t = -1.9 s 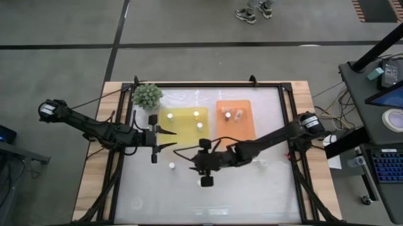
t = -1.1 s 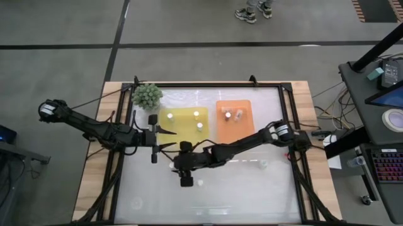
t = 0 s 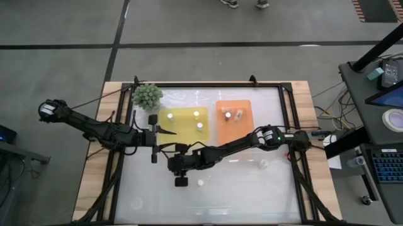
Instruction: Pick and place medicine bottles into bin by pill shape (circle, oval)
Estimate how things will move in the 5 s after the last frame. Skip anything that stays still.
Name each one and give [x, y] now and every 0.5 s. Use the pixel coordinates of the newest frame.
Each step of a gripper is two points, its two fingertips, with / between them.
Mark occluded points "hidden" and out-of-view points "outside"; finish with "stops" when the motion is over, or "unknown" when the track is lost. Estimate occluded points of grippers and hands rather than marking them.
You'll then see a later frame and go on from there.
small white-capped bottle of dark pills: hidden hidden hidden [207, 149] [229, 124] stops
robot's right gripper: [170, 168]/[170, 163] [171, 167]/[171, 162] [182, 166]/[182, 161] [204, 143]/[206, 139] [226, 124]/[229, 120] [227, 123]/[230, 120] [226, 125]/[229, 122] [225, 126]/[229, 122] [224, 125]/[230, 120] [226, 141]/[229, 134] [227, 154]/[227, 145]

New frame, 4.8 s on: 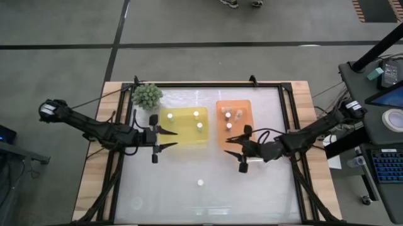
robot's left gripper: [177, 134]/[177, 142] [188, 142]/[189, 150] [201, 153]/[201, 161] [208, 165]/[208, 172] [208, 185]/[208, 193] [204, 186]/[204, 195] [204, 179]/[205, 192] [202, 176]/[203, 189] [203, 179]/[203, 186] [202, 180]/[202, 184] [197, 188]/[198, 189]
robot's right gripper: [224, 150]/[225, 142] [235, 151]/[234, 143] [242, 141]/[241, 133] [248, 139]/[248, 131] stops

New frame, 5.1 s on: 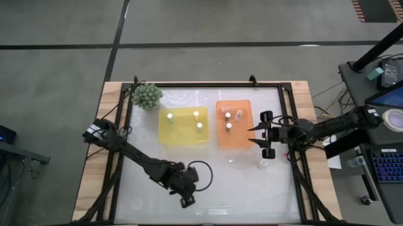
small white-capped bottle of pale pills: [200, 183] [199, 184] [196, 186] [193, 186] hidden hidden hidden [201, 169] [197, 153] [192, 135] [187, 120]
robot's left gripper: [193, 190]/[193, 190] [191, 201]/[191, 201] [187, 202]/[187, 202] [185, 200]/[186, 200] [184, 197]/[191, 201] [185, 197]/[190, 200] [186, 198]/[189, 199] [202, 170]/[203, 173] [207, 149]/[208, 153] [195, 125]/[195, 128] [186, 116]/[187, 119]
robot's right gripper: [248, 138]/[248, 130] [248, 138]/[248, 130] [249, 138]/[249, 129] [249, 138]/[248, 129] [249, 138]/[248, 129] [249, 138]/[248, 129] [249, 138]/[249, 129] [249, 138]/[248, 129] [245, 133]/[245, 125] [227, 126]/[228, 119] [205, 117]/[207, 110]

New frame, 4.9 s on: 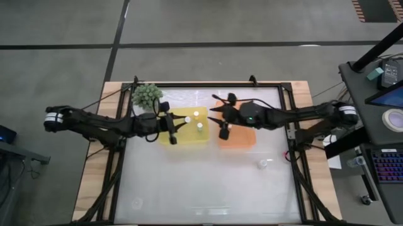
robot's left gripper: [187, 117]/[188, 120] [186, 114]/[187, 117] [186, 114]/[187, 117] [186, 113]/[187, 117] [186, 113]/[187, 117] [186, 113]/[187, 117] [186, 112]/[188, 119] [177, 110]/[179, 118] [171, 106]/[174, 114] stops
robot's right gripper: [208, 117]/[210, 110] [191, 121]/[193, 110] [187, 121]/[188, 110] [186, 120]/[187, 110] [184, 120]/[186, 110] [185, 118]/[185, 112] [185, 118]/[185, 112] [187, 113]/[189, 108] [180, 117]/[182, 113] [175, 122]/[176, 118] [177, 124]/[179, 120]

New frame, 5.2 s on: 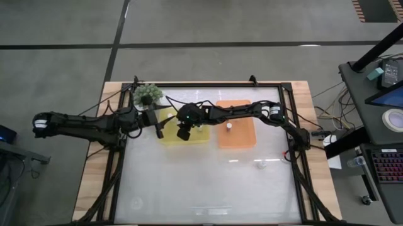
robot's right gripper: [178, 124]/[179, 120] [177, 125]/[180, 119] [180, 125]/[182, 118] [197, 130]/[199, 124] [224, 146]/[229, 140] [247, 162]/[253, 156] [257, 162]/[267, 157] [259, 167]/[270, 163] [259, 167]/[268, 164] [260, 166]/[267, 163] [260, 166]/[265, 164]

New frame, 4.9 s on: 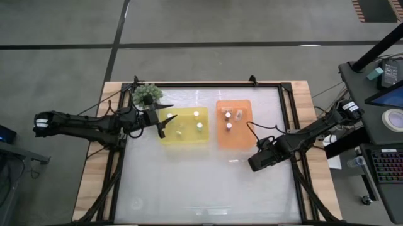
larger translucent white bottle: hidden [239, 171] [224, 171] [226, 174] [221, 167] [218, 176] [218, 185] [225, 197] [233, 209] [239, 218] hidden
robot's right gripper: [261, 166]/[266, 164] [234, 176]/[236, 173] [233, 168]/[228, 165] [235, 176]/[231, 174] [233, 164]/[227, 159] [225, 181]/[220, 177] [224, 184]/[223, 178] [231, 199]/[226, 193] [236, 197]/[232, 190] [246, 214]/[242, 213] [220, 133]/[222, 126]

